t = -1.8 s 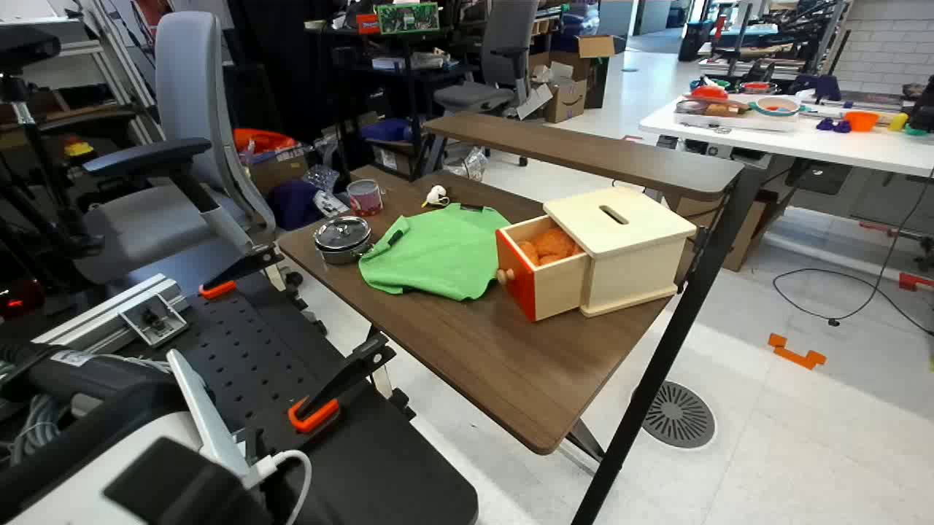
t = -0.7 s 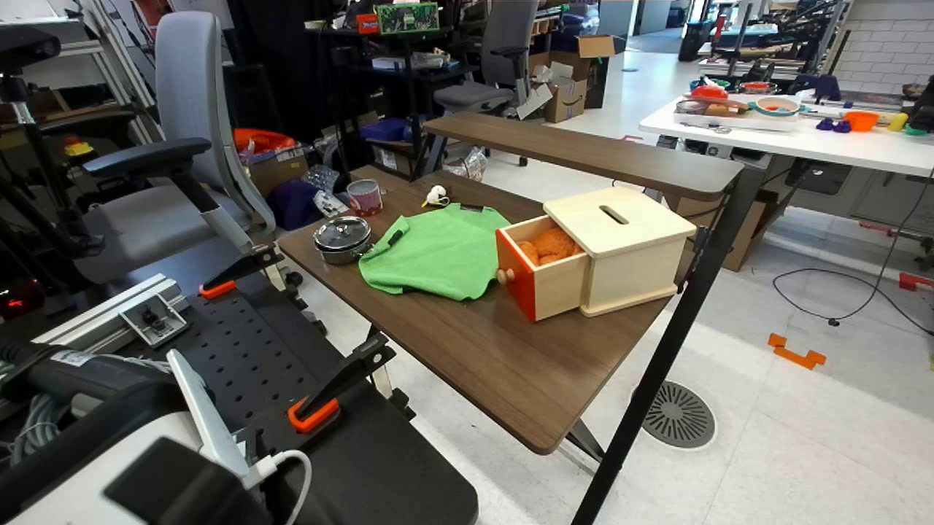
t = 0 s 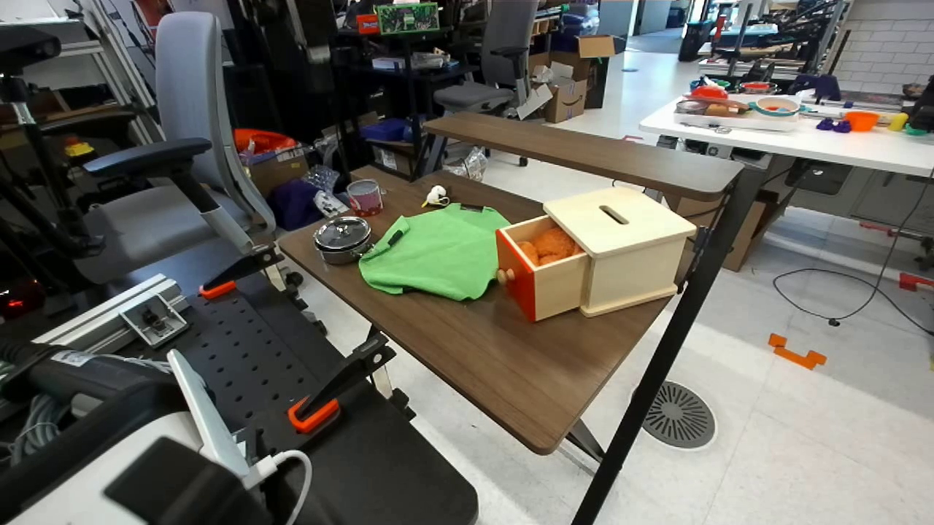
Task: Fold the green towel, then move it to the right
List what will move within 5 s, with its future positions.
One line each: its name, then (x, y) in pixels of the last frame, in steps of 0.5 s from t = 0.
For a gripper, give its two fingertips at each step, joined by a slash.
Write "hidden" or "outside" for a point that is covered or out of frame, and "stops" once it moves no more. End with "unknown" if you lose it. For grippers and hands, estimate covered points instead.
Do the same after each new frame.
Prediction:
green towel: (438, 252) (438, 252) (438, 252) (438, 252) (438, 252) (437, 252) (436, 250) (436, 243) (436, 236) (438, 233) (447, 244)
gripper: (323, 92)/(289, 73) (341, 198)/(309, 174) (348, 199)/(316, 176) (371, 200)/(339, 177) (392, 215)/(364, 192) (406, 240)/(380, 217) (398, 244)/(381, 228) (394, 228)/(391, 225) (393, 192)/(392, 191) (435, 187)/(434, 186) (476, 243)/(475, 242)

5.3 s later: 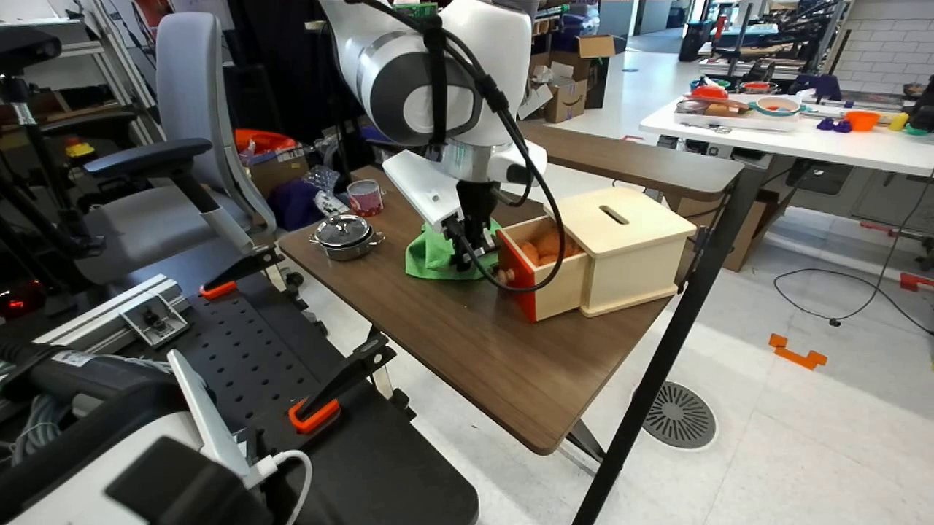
green towel: (452, 251) (451, 248) (450, 248) (450, 248) (449, 248) (448, 248) (447, 251) (436, 259) (433, 275) (449, 296) (466, 317)
gripper: (462, 269)/(460, 267) (438, 262)/(420, 244) (408, 205)/(379, 181) (424, 203)/(395, 182) (449, 229)/(418, 212) (459, 249)/(430, 231) (462, 260)/(431, 241) (446, 280)/(414, 260) (424, 297)/(391, 276) (424, 321)/(391, 295) (467, 329)/(433, 299)

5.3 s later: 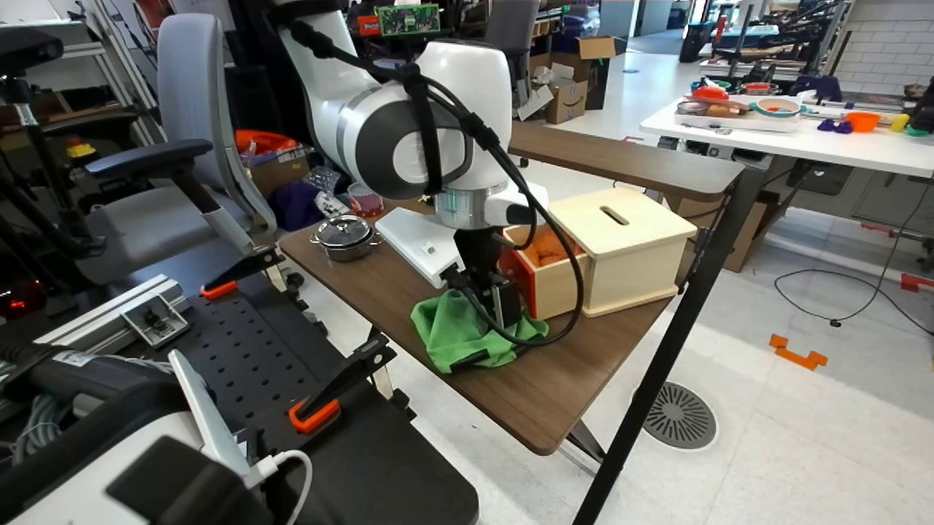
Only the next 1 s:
green towel: (474, 328) (465, 324) (455, 321)
gripper: (493, 336)/(457, 304) (500, 336)/(464, 304) (405, 287)/(367, 257)

